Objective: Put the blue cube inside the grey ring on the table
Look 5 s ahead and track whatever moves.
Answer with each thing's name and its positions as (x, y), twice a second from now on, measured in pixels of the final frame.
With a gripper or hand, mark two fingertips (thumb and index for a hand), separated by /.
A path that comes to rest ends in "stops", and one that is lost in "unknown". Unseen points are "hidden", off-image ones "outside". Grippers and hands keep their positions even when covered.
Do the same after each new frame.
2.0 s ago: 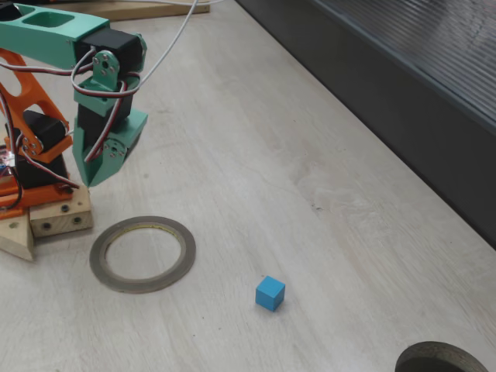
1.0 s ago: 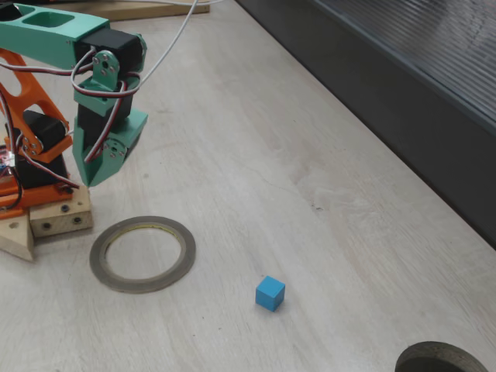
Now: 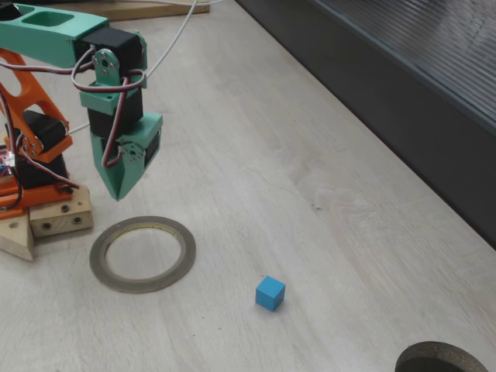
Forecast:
hand on the left: outside outside outside outside outside outside outside outside (99, 2)/(106, 10) (105, 4)/(112, 15) (108, 3)/(116, 14)
hand on the right: outside outside outside outside outside (118, 7)/(122, 16) (121, 10)/(125, 22) (125, 10)/(128, 22) (126, 5)/(129, 14) (126, 4)/(131, 14) (137, 4)/(148, 13)
gripper: (119, 200)/(119, 200) (147, 191)/(147, 191) (154, 193)/(154, 193) (153, 207)/(153, 207) (194, 227)/(194, 227) (217, 265)/(217, 265) (230, 291)/(230, 291) (243, 300)/(243, 300) (243, 300)/(243, 300) (243, 300)/(243, 300) (243, 301)/(257, 306)

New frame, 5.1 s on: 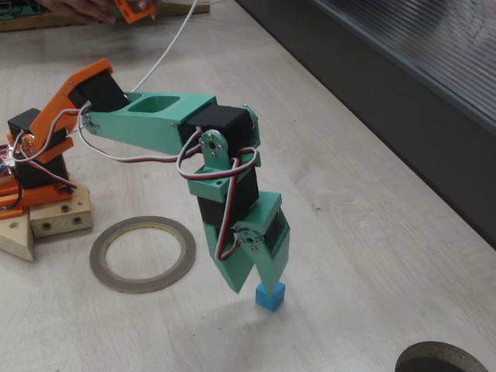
blue cube: (270, 293) (270, 293) (270, 293) (270, 293) (270, 293) (270, 293) (257, 290) (253, 288) (249, 286) (248, 286) (255, 272)
hand on the left: (109, 3)/(117, 14) (118, 3)/(126, 15) (136, 7)/(143, 23) (142, 14)/(150, 32) (146, 19)/(154, 38) (145, 20)/(154, 40) (143, 21)/(151, 41) (140, 18)/(145, 39) (113, 9)/(120, 25) outside outside
hand on the right: (139, 4)/(153, 13) (144, 6)/(157, 16) (144, 12)/(157, 21) (144, 14)/(159, 27) (141, 10)/(160, 30) (140, 9)/(159, 32) (139, 8)/(156, 33) (138, 7)/(152, 32) (139, 9)/(150, 24) (134, 7)/(146, 14) (130, 5)/(143, 8)
gripper: (243, 302)/(270, 311) (243, 301)/(295, 319) (242, 302)/(294, 321) (236, 309)/(285, 331) (236, 309)/(285, 331) (236, 309)/(285, 330) (236, 310)/(259, 320) (236, 310)/(258, 320) (236, 310)/(249, 315) stops

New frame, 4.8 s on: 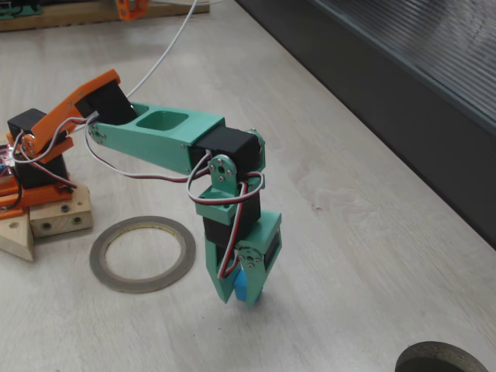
blue cube: (249, 286) (253, 252) (212, 226) (161, 211) (151, 214) (141, 216) (141, 221) (145, 226) (140, 229) (145, 234) (147, 235)
gripper: (236, 310)/(249, 315) (251, 285)/(265, 288) (206, 253)/(219, 258) (147, 228)/(158, 234) (113, 220)/(123, 227) (114, 221)/(124, 228) (123, 234)/(133, 240) (132, 243)/(142, 248) (123, 241)/(133, 247) (134, 250)/(144, 255) (135, 249)/(145, 255)

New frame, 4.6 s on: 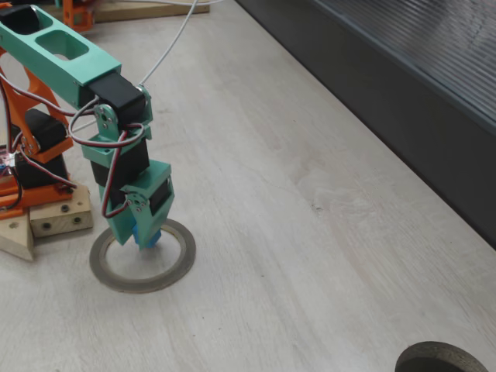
blue cube: (146, 235) (147, 235) (147, 235) (147, 235) (151, 237) (156, 239) stops
hand on the right: outside outside (81, 9)/(95, 19) (84, 13)/(93, 21) (86, 13)/(96, 21) (88, 14)/(100, 21) (90, 12)/(104, 21) (92, 10)/(108, 20) (97, 5)/(115, 13) outside outside
gripper: (134, 250)/(144, 255) (135, 249)/(145, 255) (135, 249)/(145, 254) (135, 249)/(145, 254) (134, 250)/(144, 255) (134, 250)/(163, 265) (134, 250)/(165, 265) (135, 249)/(166, 264) (135, 249)/(166, 264) (174, 245)/(209, 253) (131, 217)/(165, 234)

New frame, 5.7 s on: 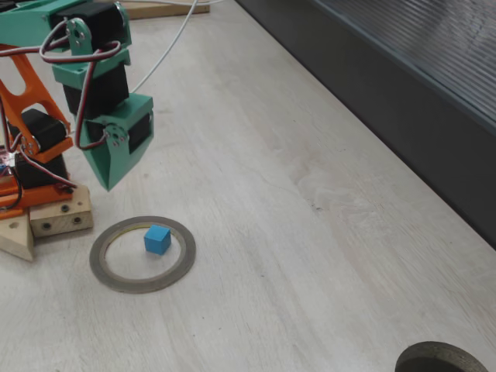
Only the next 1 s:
gripper: (117, 196)/(117, 196) (93, 194)/(93, 194) (83, 194)/(83, 194)

